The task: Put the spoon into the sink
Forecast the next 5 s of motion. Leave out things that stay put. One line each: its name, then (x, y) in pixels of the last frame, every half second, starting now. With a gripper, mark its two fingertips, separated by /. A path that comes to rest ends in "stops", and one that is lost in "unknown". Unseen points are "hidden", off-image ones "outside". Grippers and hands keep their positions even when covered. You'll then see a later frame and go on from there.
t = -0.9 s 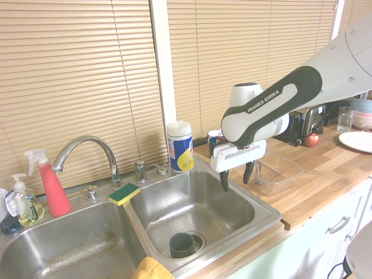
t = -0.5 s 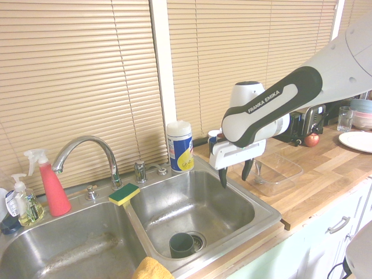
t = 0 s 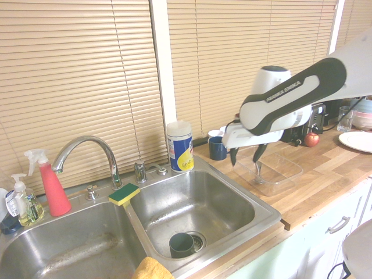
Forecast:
metal spoon: (259, 173) (259, 173) (259, 173) (259, 173) (259, 173) (259, 173) (260, 173) (263, 172) (246, 166) (226, 160) (213, 191)
robot gripper: (234, 166)/(254, 162) (244, 163)/(266, 163) (251, 166)/(272, 167) (254, 169)/(274, 170) (253, 172)/(267, 171) (258, 175)/(262, 174) (259, 176)/(260, 176) (261, 174)/(263, 174) (243, 167)/(245, 167) (225, 161)/(227, 160) (212, 192)/(214, 191)

